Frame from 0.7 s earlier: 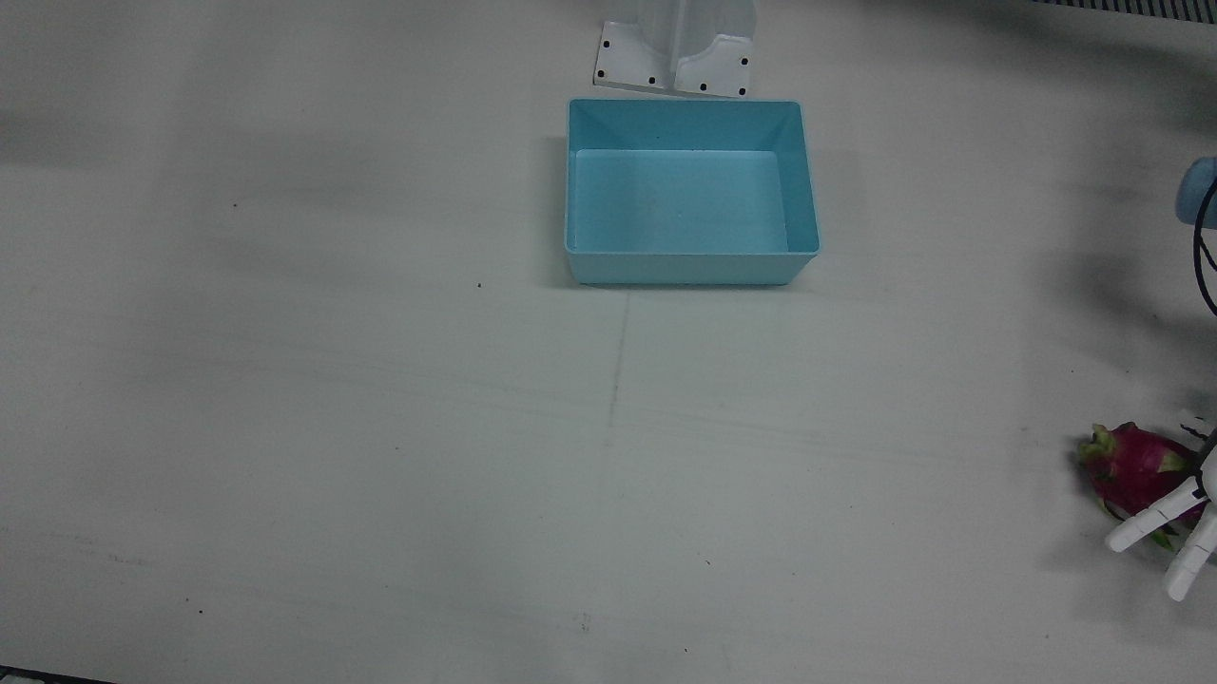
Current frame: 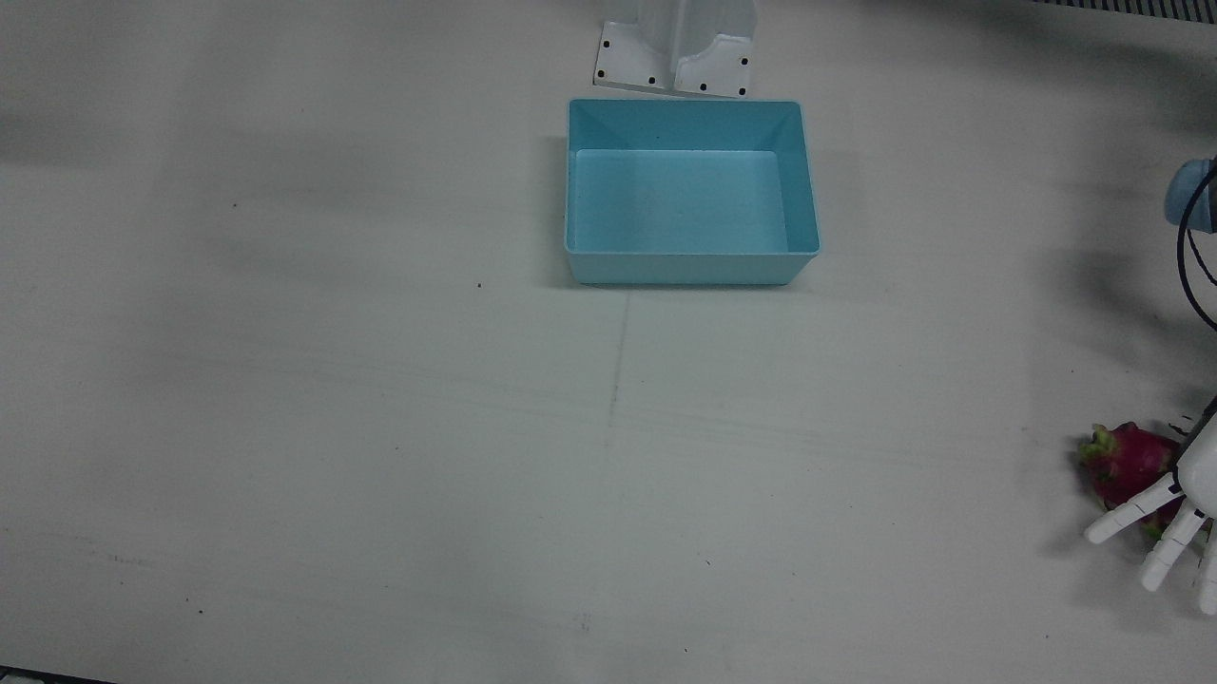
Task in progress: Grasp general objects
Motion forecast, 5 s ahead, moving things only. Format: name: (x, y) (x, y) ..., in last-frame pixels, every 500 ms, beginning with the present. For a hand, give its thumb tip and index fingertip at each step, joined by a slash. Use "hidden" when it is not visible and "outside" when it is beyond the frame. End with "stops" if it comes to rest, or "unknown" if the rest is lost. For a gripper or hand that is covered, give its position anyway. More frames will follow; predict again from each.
pink dragon fruit: (1145, 477) (1145, 477) (1150, 476) hidden hidden hidden hidden hidden (1105, 314) (929, 229) (788, 161)
five-fingered robot hand: (1179, 435)/(1093, 536) (1183, 438)/(1101, 528) (1187, 442)/(1120, 515) outside outside outside outside outside (1167, 292)/(1083, 342) (994, 214)/(892, 255) (851, 140)/(746, 187)

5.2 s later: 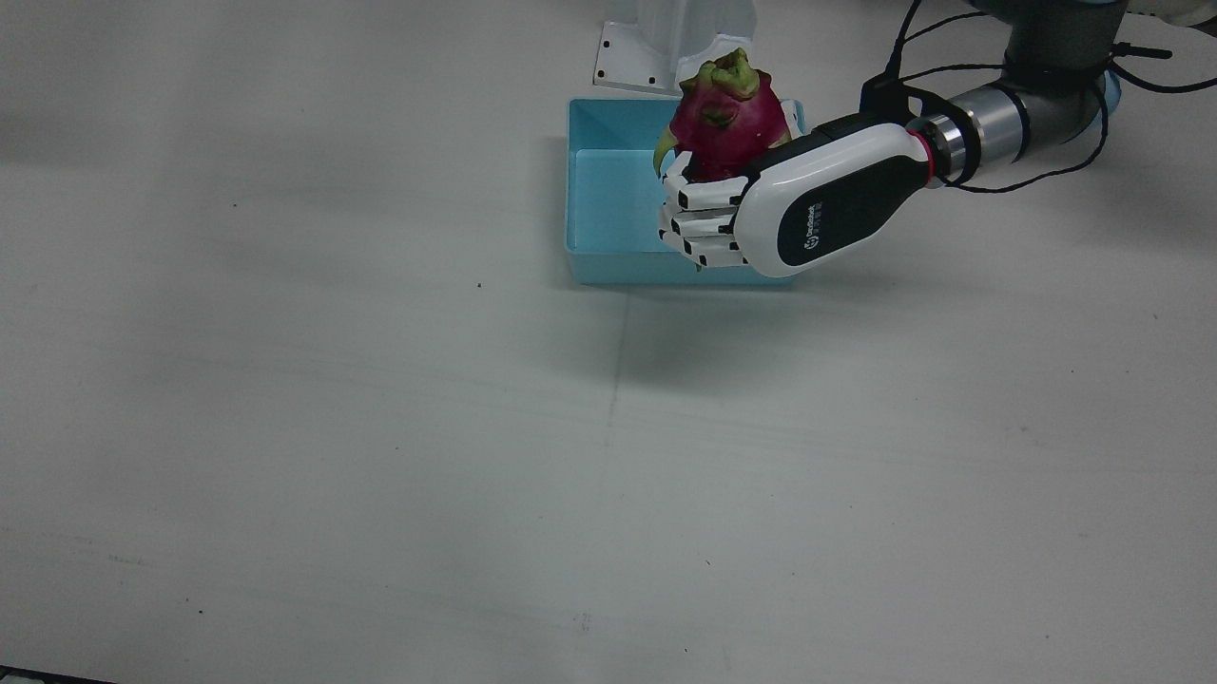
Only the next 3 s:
pink dragon fruit: (728, 133) (696, 109) (672, 92) (668, 87) (664, 82) (659, 125) (656, 154)
five-fingered robot hand: (791, 108)/(685, 158) (756, 92)/(652, 132) (731, 79)/(629, 112) (727, 75)/(627, 105) (723, 71)/(626, 98) (695, 83)/(582, 105) (677, 91)/(553, 110)

